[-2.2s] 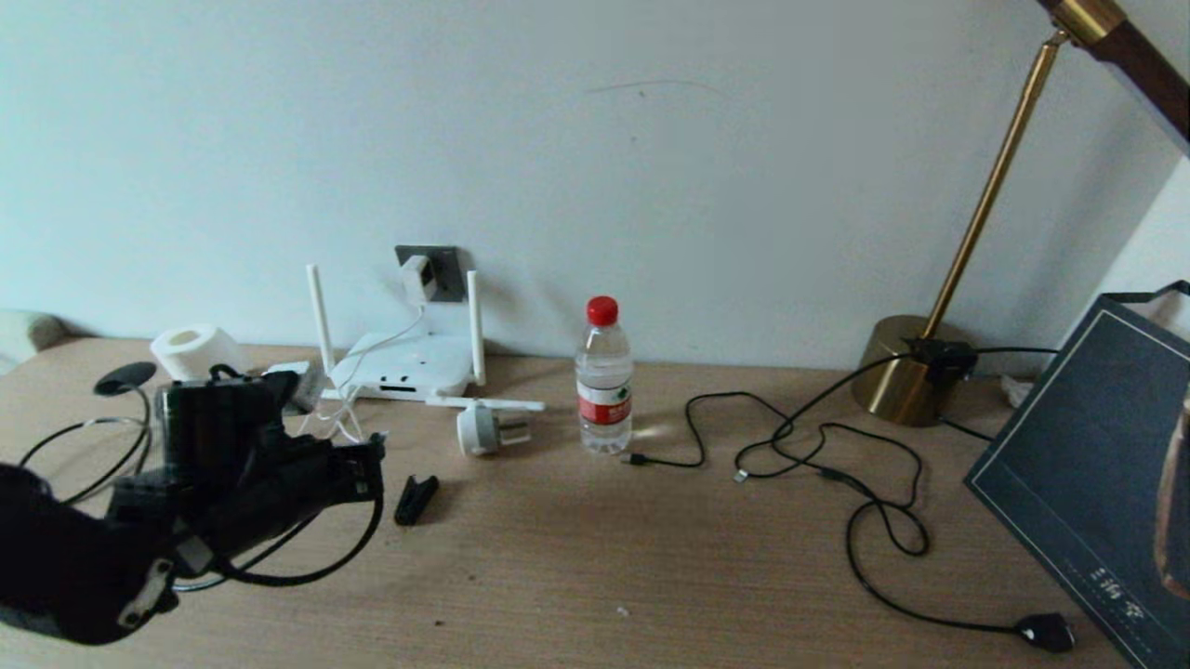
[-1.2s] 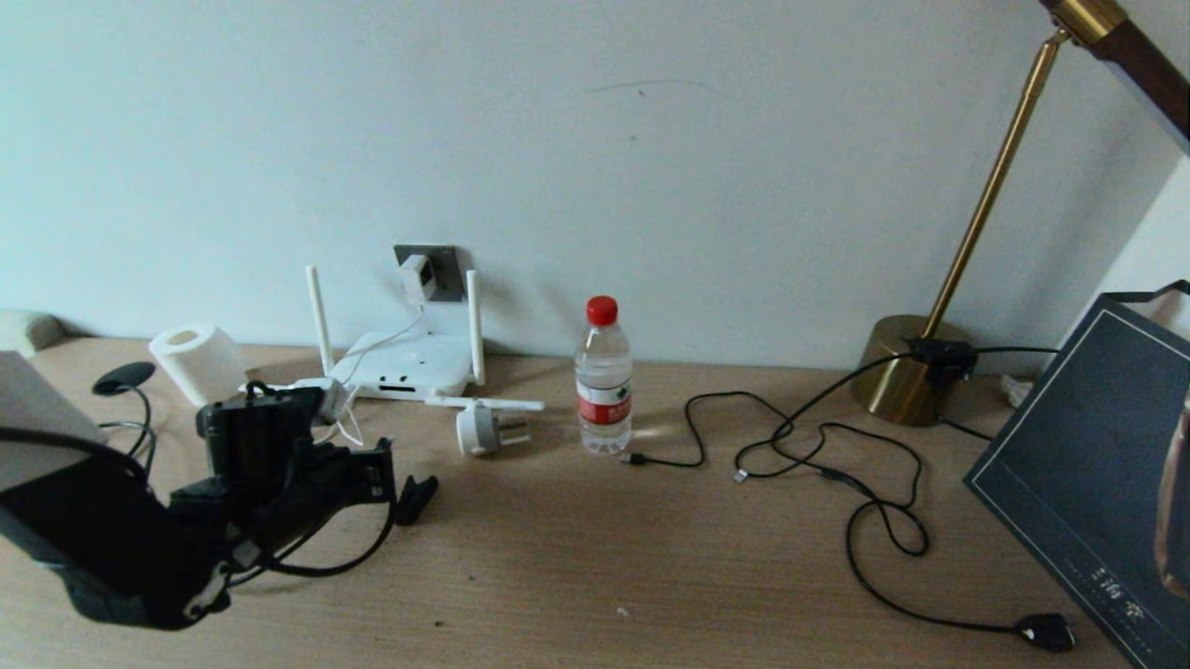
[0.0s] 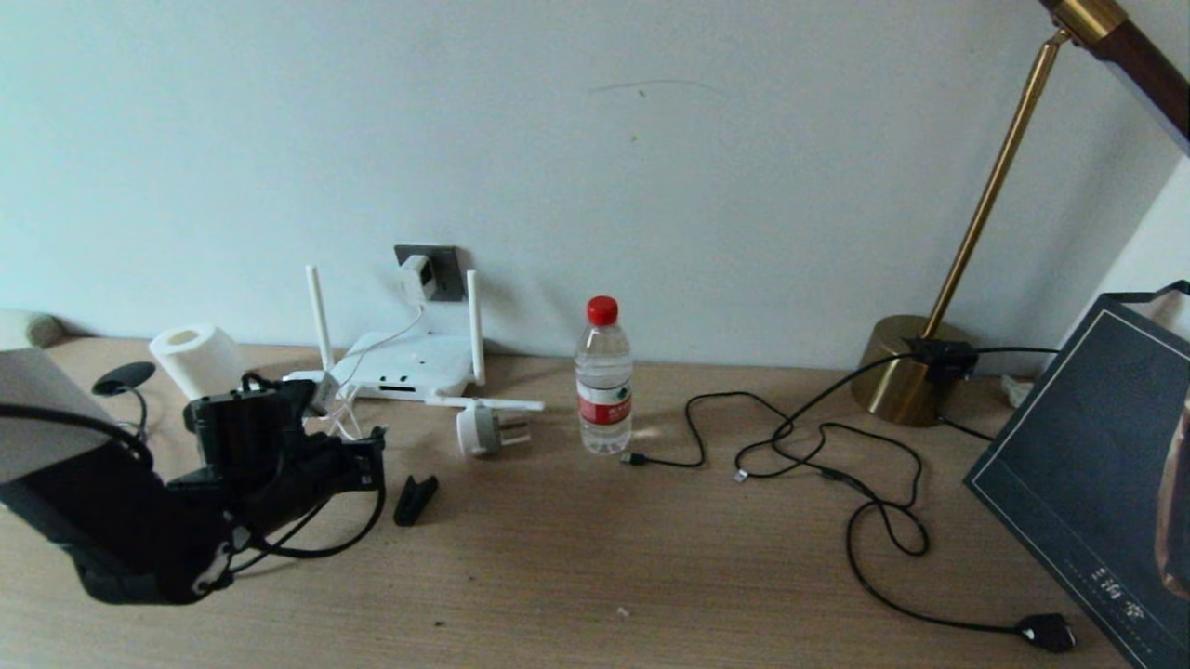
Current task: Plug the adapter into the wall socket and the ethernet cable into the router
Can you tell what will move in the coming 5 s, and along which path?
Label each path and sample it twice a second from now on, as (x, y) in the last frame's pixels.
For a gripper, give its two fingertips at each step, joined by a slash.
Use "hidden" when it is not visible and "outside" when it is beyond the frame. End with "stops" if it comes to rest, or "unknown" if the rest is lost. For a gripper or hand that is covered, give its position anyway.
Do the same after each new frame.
black robot gripper: (368, 440)/(377, 446) (372, 433)/(381, 439) (374, 427)/(383, 433) (364, 424)/(373, 430) (357, 420)/(366, 426) (357, 416)/(366, 422) (358, 413)/(367, 419) (360, 410)/(370, 416) stops

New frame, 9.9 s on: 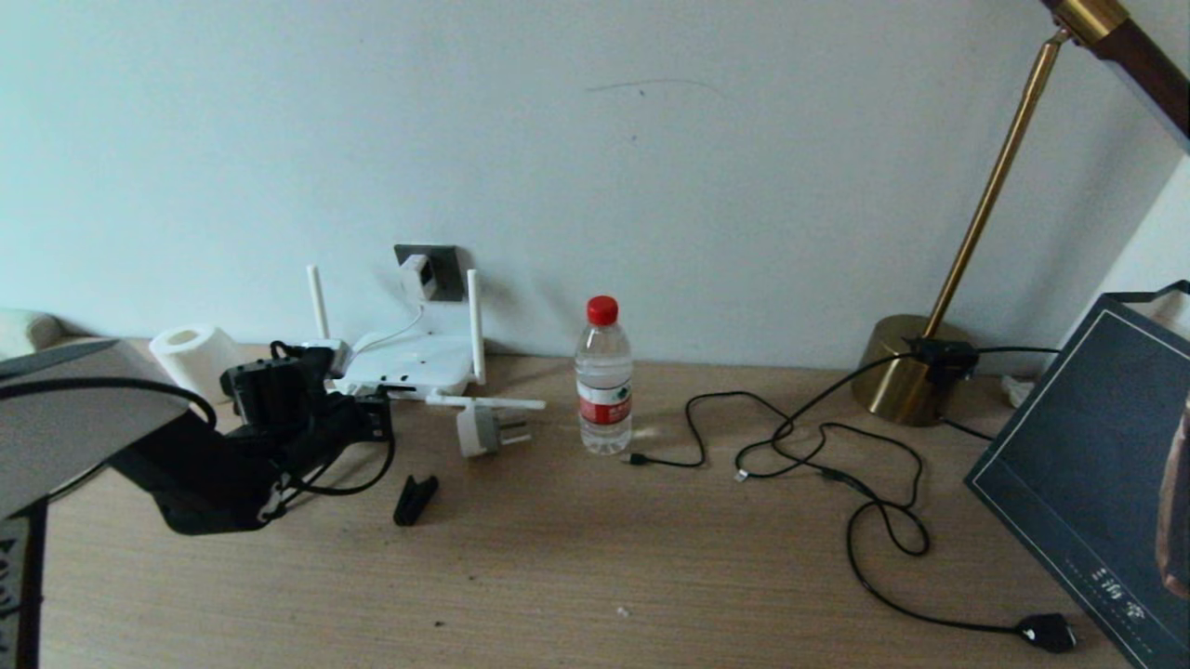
black robot gripper: (376, 394)/(385, 400) (375, 394)/(386, 400) (368, 392)/(400, 401) (367, 387)/(418, 396) (337, 392)/(401, 396) (263, 409)/(330, 407) outside outside outside outside outside

